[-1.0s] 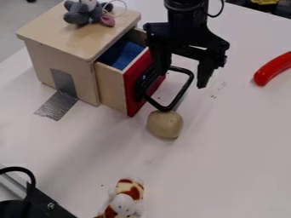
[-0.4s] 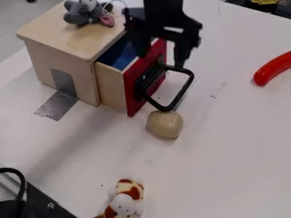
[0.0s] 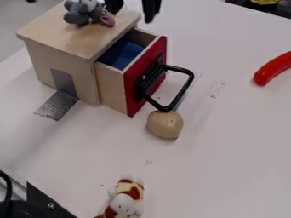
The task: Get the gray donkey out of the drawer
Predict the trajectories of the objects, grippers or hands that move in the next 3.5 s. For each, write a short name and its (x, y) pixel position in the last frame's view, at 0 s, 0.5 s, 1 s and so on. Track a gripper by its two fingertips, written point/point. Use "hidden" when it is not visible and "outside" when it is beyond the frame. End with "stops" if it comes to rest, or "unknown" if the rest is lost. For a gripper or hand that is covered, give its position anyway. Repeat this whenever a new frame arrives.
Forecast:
gray plush donkey: (88, 11) (88, 11) (88, 11) (87, 6) (95, 9) (93, 41) (83, 92) (73, 142)
black robot gripper: (114, 13)/(148, 22) outside (57, 10)/(84, 12) (62, 21)/(83, 25) (74, 24)/(85, 27) (68, 53)/(81, 55) (51, 96)/(71, 100) (33, 140)/(62, 145)

